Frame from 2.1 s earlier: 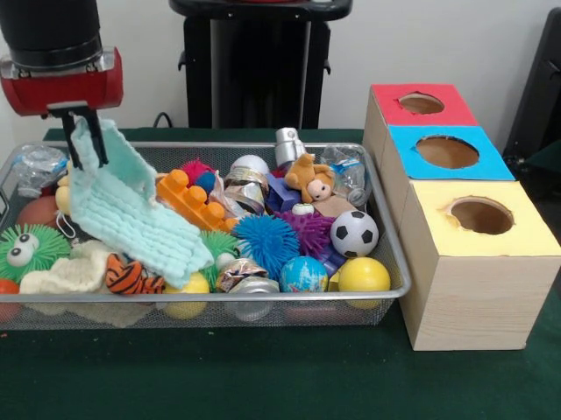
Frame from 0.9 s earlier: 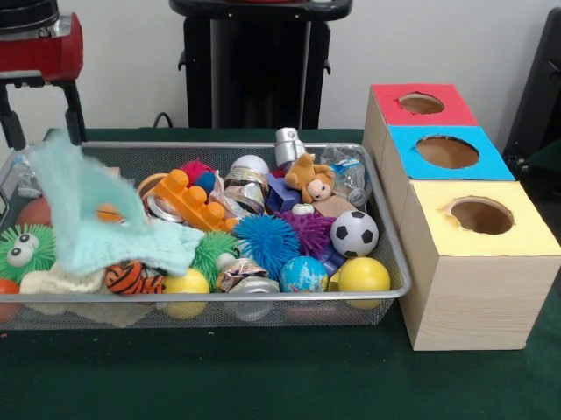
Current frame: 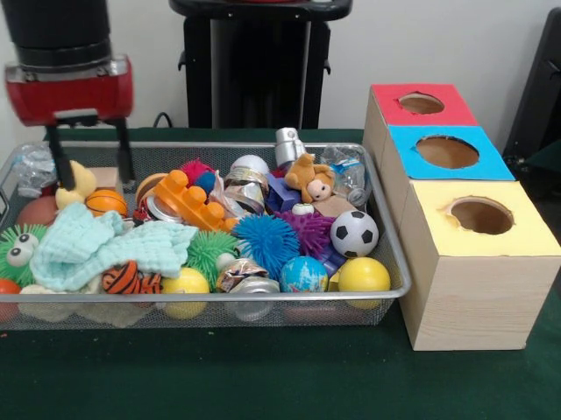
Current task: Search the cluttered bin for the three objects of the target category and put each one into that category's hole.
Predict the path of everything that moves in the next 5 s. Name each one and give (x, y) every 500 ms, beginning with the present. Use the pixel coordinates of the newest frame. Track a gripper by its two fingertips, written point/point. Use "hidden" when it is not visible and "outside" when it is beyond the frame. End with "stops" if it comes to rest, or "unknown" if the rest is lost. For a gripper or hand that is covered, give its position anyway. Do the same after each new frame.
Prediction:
crushed silver and gold can: (245, 192) (245, 192) (245, 192) (245, 192) (245, 192) (245, 192) (245, 192) (247, 192) (241, 199) (228, 213) (229, 216)
colourful polka-dot napkin: (230, 213) (230, 213) (230, 213) (230, 213) (230, 213) (230, 213) (230, 213) (230, 214) (225, 219) (216, 226) (216, 227)
orange toy building block: (195, 206) (195, 206) (195, 206) (195, 206) (195, 206) (195, 206) (195, 206) (195, 206) (193, 207) (176, 215) (177, 216)
gripper: (120, 186)/(76, 193) (254, 186)/(216, 196) (347, 186)/(317, 198) (307, 191)/(277, 200) (240, 183)/(207, 190) (224, 161)/(194, 168) (238, 161)/(210, 169) (254, 173)/(227, 181) (243, 190)/(216, 197) (229, 202)/(200, 209) (227, 206)/(205, 211)

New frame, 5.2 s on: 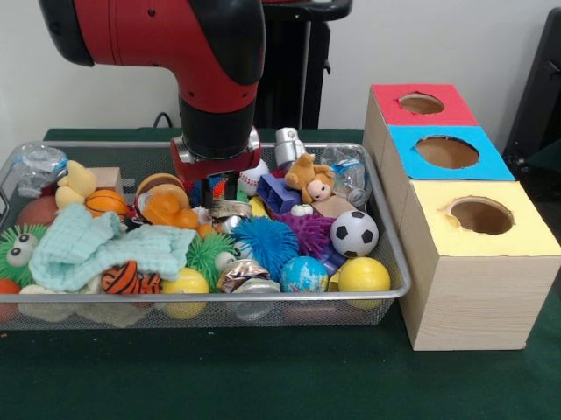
crushed silver and gold can: (230, 217) (231, 218) (239, 215) (260, 202) (250, 197) stops
colourful polka-dot napkin: (216, 228) (216, 228) (221, 225) (228, 218) stops
orange toy building block: (177, 216) (177, 215) (184, 213) (188, 207) stops
gripper: (222, 207)/(210, 210) (223, 207)/(212, 210) (231, 207)/(223, 210) (282, 203)/(282, 203) (356, 197)/(356, 197) (365, 209)/(365, 209) (315, 233)/(315, 233) (249, 241)/(249, 241) (239, 231)/(239, 231) (241, 207)/(241, 207) (217, 207)/(217, 207)

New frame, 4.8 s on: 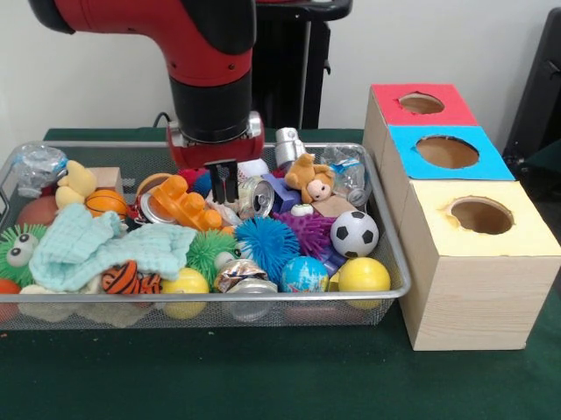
blue spiky ball with eyes: (266, 247) (266, 247) (266, 247) (266, 247) (266, 247) (266, 246) (267, 248) (268, 252) (268, 254) (270, 248) (267, 235)
orange toy building block: (188, 207) (188, 209) (184, 213) (183, 213) (177, 212) (181, 210) (199, 206) (190, 207) (182, 208) stops
gripper: (227, 204)/(227, 204) (212, 212)/(212, 212) (215, 224)/(215, 224) (216, 227)/(216, 227) (243, 224)/(213, 230) (255, 227)/(225, 234) (257, 231)/(228, 238) (255, 263)/(255, 263) (254, 265)/(254, 265) (256, 247)/(256, 247) (260, 209)/(260, 209)

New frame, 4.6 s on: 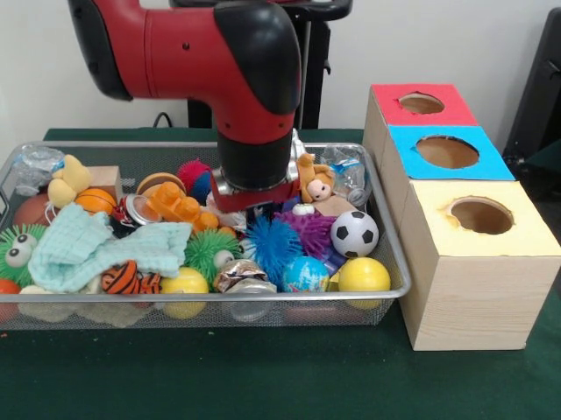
mint green cloth: (102, 248) (102, 248) (101, 248) (100, 248) (69, 252) (46, 254) stops
blue spiky ball with eyes: (271, 247) (266, 233) (253, 228) (223, 227) (139, 221) (78, 220) stops
tiger-striped fabric toy: (131, 278) (131, 278) (131, 278) (131, 278) (119, 278) stops
gripper: (257, 241)/(257, 241) (259, 207)/(259, 207) (259, 207)/(259, 207) (224, 212)/(224, 212) (113, 217)/(113, 217) (27, 210)/(27, 210) (39, 220)/(2, 226) (83, 224)/(45, 231) (168, 173)/(133, 182) (224, 184)/(192, 193) (257, 208)/(227, 216)

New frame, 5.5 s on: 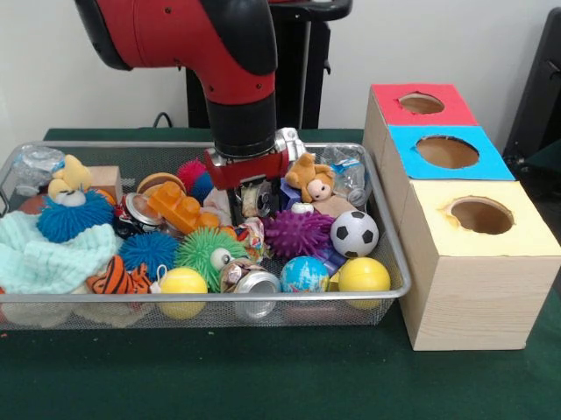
crushed silver and gold can: (253, 199) (244, 212) (240, 217) (240, 207) (279, 139) (294, 119) (221, 149) (127, 145) (107, 151) (127, 159) (128, 159)
gripper: (269, 220)/(242, 228) (259, 237)/(233, 243) (248, 246)/(236, 249) (251, 231)/(238, 234) (281, 163)/(267, 166) (329, 139)/(314, 140) (225, 181)/(210, 182) (107, 184)/(92, 183) (87, 171)/(53, 170) (112, 179)/(77, 180) (165, 194)/(131, 197)

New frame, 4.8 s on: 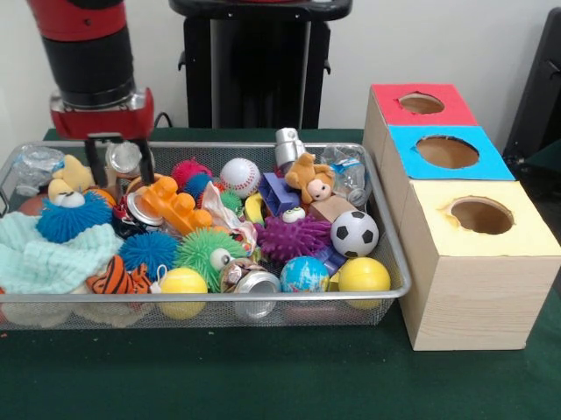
colourful polka-dot napkin: (230, 220) (230, 220) (230, 220) (232, 224) (235, 232) (241, 245) (244, 236) (247, 194) (262, 163) (296, 166) (332, 166)
orange toy building block: (177, 208) (177, 208) (177, 208) (181, 207) (203, 212) hidden (207, 201) (212, 213) (213, 218) (210, 218) (209, 217)
green spiky ball with eyes: (209, 257) (209, 257) (209, 257) (208, 258) (209, 259) (213, 260) (213, 257) (214, 255) (217, 254) (223, 253) (240, 251)
gripper: (137, 187)/(102, 189) (190, 195)/(157, 198) (232, 196)/(200, 202) (251, 229)/(220, 235) (253, 252)/(229, 257) (247, 276)/(247, 276) (252, 267)/(252, 267) (274, 179)/(274, 179) (302, 143)/(302, 143) (334, 154)/(334, 154) (383, 151)/(383, 151)

